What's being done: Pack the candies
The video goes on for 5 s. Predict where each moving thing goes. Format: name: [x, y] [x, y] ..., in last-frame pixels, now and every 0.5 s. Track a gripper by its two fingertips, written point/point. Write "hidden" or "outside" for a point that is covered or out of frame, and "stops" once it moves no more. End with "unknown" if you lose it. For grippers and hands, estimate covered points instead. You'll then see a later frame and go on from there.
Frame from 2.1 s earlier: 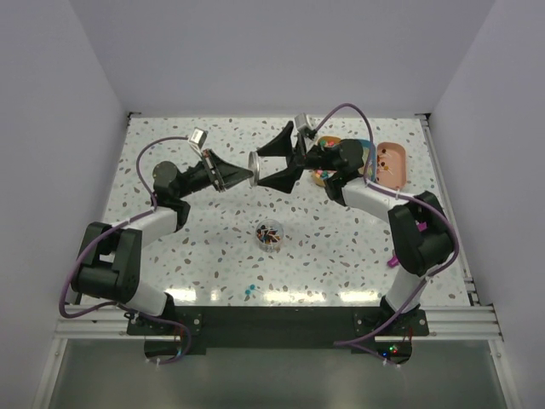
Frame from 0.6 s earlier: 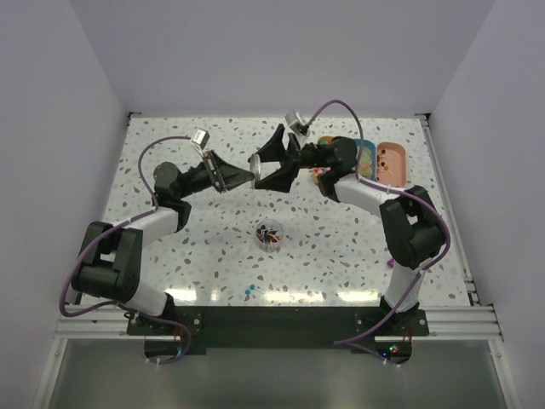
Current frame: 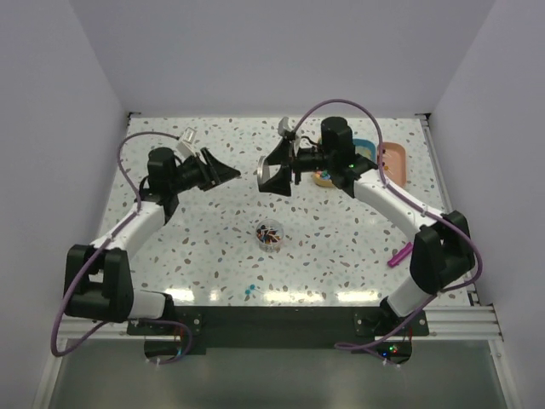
silver round jar lid: [263, 174] [272, 218] [272, 227] [272, 231] [272, 233] [274, 231] [282, 223] stops
clear jar of candies: [269, 235] [269, 235] [270, 236] [271, 236] [271, 236] [273, 234] [282, 227] [284, 226] hidden hidden [284, 226]
robot's left gripper: [232, 176]/[239, 172] [172, 185]/[194, 181] [165, 188]/[191, 184] [164, 188]/[191, 184] [166, 188]/[192, 185] [168, 188]/[194, 185] [173, 189]/[198, 187] [173, 189]/[199, 188] [175, 189]/[201, 188] [199, 192]/[223, 193] [251, 215]/[266, 218]
robot's right gripper: [260, 188]/[262, 165] [269, 231]/[279, 209] [266, 242]/[274, 219] [267, 243]/[275, 219] [267, 244]/[275, 221] [268, 243]/[276, 221] [278, 231]/[290, 210] [281, 236]/[293, 214] [287, 239]/[298, 216] [300, 228]/[313, 210] [291, 211]/[296, 208]

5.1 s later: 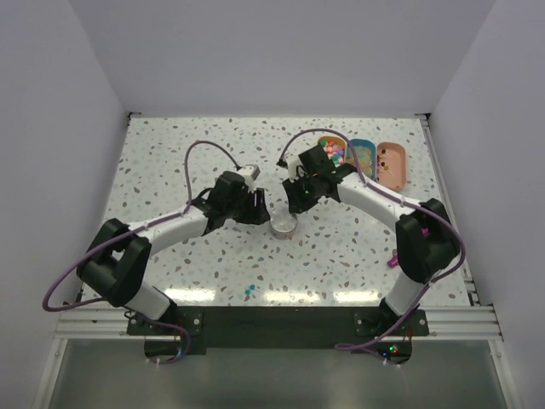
robot's left gripper: [256, 215]/[269, 217] [270, 213]/[274, 213] [264, 208]/[277, 209] [247, 215]/[269, 228] [262, 222]/[281, 241] [276, 218]/[292, 238] [279, 219]/[294, 238] stops
robot's right gripper: [291, 211]/[294, 209] [290, 213]/[293, 211] [291, 215]/[296, 211] [294, 204]/[302, 199] [290, 208]/[298, 202] [289, 209]/[295, 205] [288, 211]/[294, 208] [295, 213]/[297, 211] [306, 228]/[312, 225] [289, 208]/[295, 203] [296, 215]/[300, 213]

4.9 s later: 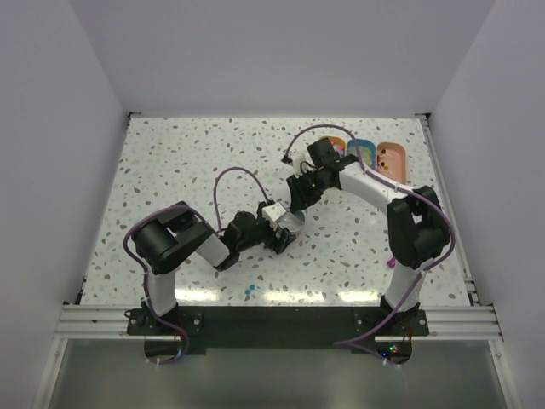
silver round jar lid: [292, 219] [293, 218] [293, 218] [294, 220] [298, 224] [295, 220] [287, 208] [276, 195] [270, 190] stops
clear jar of candies: [291, 223] [293, 223] [292, 223] [293, 225] [296, 229] [294, 224] [287, 213] [276, 200] [270, 195] stops
robot's left gripper: [281, 218]/[295, 236] [281, 218]/[296, 236] [281, 218]/[296, 235] [281, 218]/[296, 235] [287, 224]/[300, 242] [287, 224]/[301, 242] [272, 209]/[291, 223] [259, 198]/[282, 211] [249, 201]/[273, 210] [225, 200]/[254, 205] [159, 176]/[196, 173]
robot's right gripper: [292, 211]/[295, 208] [310, 242]/[313, 240] [291, 207]/[298, 202] [289, 209]/[291, 207] [297, 218]/[300, 217] [305, 223]/[307, 221] [309, 244]/[313, 243] [321, 206]/[338, 201] [335, 208]/[363, 203] [381, 192]/[417, 194] [410, 202]/[449, 209]

